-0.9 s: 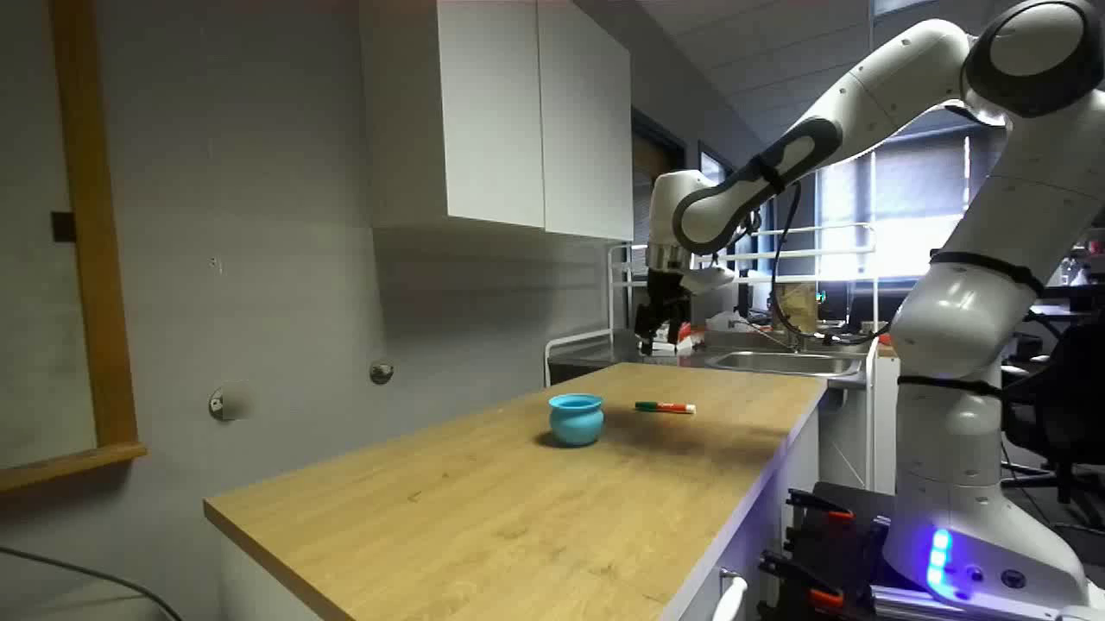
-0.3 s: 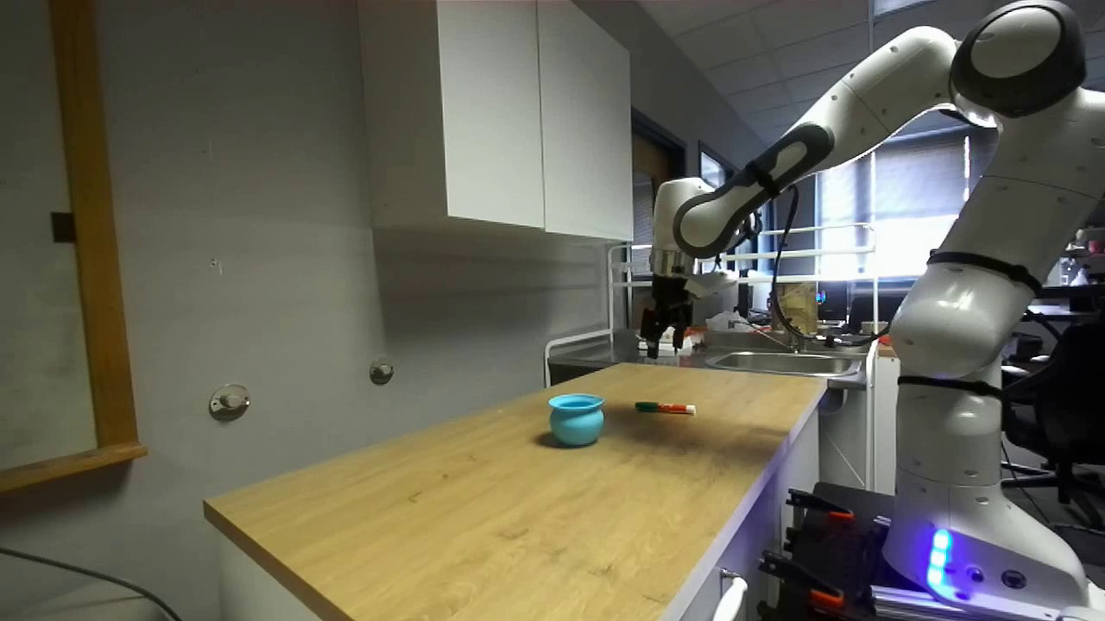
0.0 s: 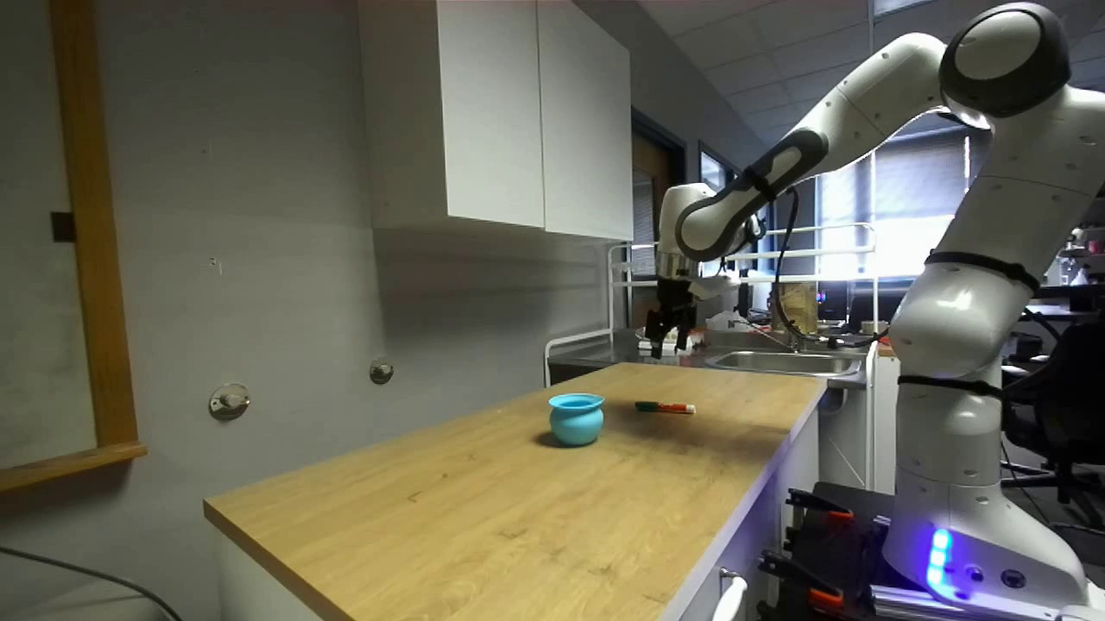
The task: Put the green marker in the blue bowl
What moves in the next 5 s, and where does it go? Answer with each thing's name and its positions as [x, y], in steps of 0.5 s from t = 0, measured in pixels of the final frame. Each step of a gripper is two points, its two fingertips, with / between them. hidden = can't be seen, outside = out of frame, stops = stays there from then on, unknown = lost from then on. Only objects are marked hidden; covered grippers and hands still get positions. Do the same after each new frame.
marker with green cap: [665, 407] [665, 407] [665, 407] [665, 407] [665, 407] [665, 404] [655, 384] [635, 347] [613, 326] [596, 329] [584, 347]
gripper: [680, 347]/[657, 356] [685, 365]/[667, 376] [682, 380]/[668, 392] [678, 387]/[665, 399] [676, 401]/[666, 411] [669, 403]/[666, 407] [659, 384]/[656, 387] [644, 352]/[638, 353] [614, 330]/[607, 330] [600, 334]/[592, 333] [586, 346]/[578, 347]

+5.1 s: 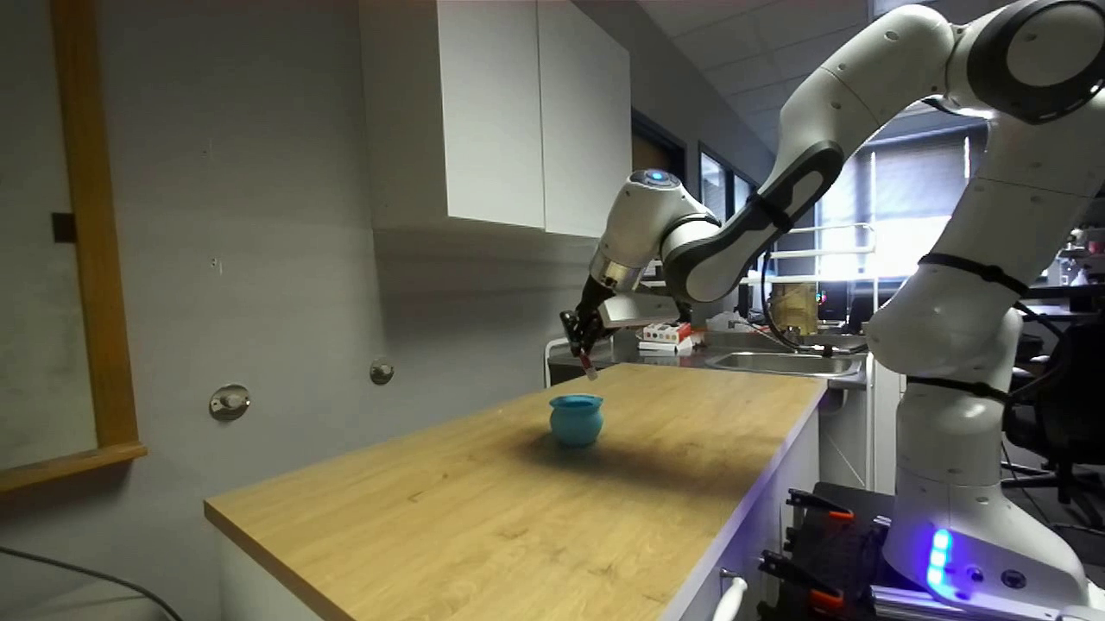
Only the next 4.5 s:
marker with green cap: [580, 352] [572, 366] [567, 371] [564, 377] [561, 383] [562, 387] [571, 389] [581, 391] [580, 395] [576, 401]
gripper: [583, 349]/[574, 350] [575, 366]/[567, 368] [570, 372]/[562, 374] [571, 376]/[563, 378] [568, 379]/[560, 381] [564, 382]/[555, 384] [568, 380]/[560, 382] [588, 381]/[580, 384] [603, 387]/[587, 393] [611, 377]/[576, 391]

